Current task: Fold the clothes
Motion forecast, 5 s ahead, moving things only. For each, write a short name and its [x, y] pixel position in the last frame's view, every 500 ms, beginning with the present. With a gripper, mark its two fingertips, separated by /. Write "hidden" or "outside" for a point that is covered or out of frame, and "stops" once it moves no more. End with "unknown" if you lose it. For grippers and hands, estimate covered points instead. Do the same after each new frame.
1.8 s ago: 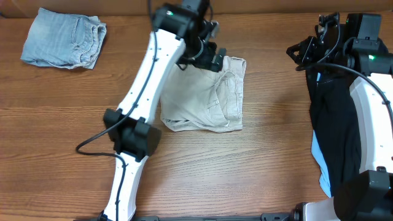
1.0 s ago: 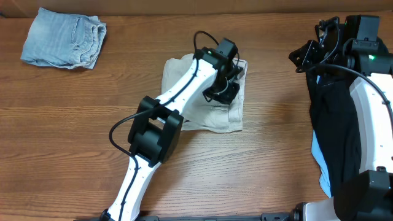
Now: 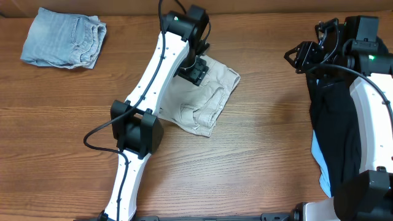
folded beige shorts: [193, 93] [186, 91] [184, 91] [187, 94] [191, 96] [190, 95] [180, 89] [157, 65] [146, 41] hidden [42, 3]
robot's left gripper: [179, 75]/[198, 84] [197, 108]/[216, 127] [189, 111]/[207, 131] [197, 114]/[218, 131] [211, 107]/[233, 122] [205, 110]/[221, 123] [210, 109]/[213, 111] [160, 75]/[163, 77] [124, 15]/[128, 17] outside outside
robot's right gripper: [285, 57]/[296, 62] [281, 59]/[300, 67] [281, 58]/[301, 67] [281, 59]/[301, 68] [279, 63]/[298, 73] stops

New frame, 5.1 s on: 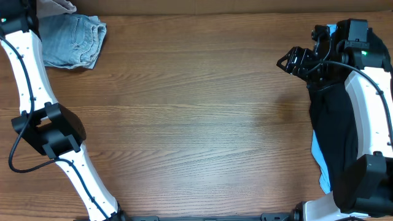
folded beige shorts: [42, 3] [50, 33] [63, 40] stops
robot's left gripper: outside [49, 34]/[53, 34] [89, 41]/[117, 48] [46, 7]/[79, 8] [72, 37]/[97, 34] outside outside stops
robot's right gripper: [278, 64]/[297, 74] [278, 64]/[298, 73] [278, 63]/[298, 73] [278, 64]/[298, 73] [278, 64]/[302, 75] [297, 42]/[330, 50] [301, 72]/[335, 82] [271, 62]/[308, 53] [261, 123]/[292, 110] [262, 133]/[292, 121] [260, 135]/[290, 123]

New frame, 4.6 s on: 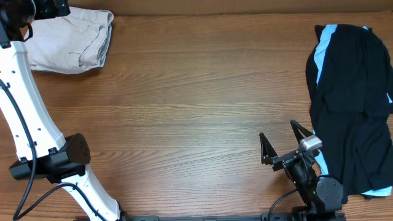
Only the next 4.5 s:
robot's left gripper: outside outside [61, 16]/[102, 16] [78, 77]/[122, 84] [100, 124]/[136, 128] [105, 129]/[138, 131] stops

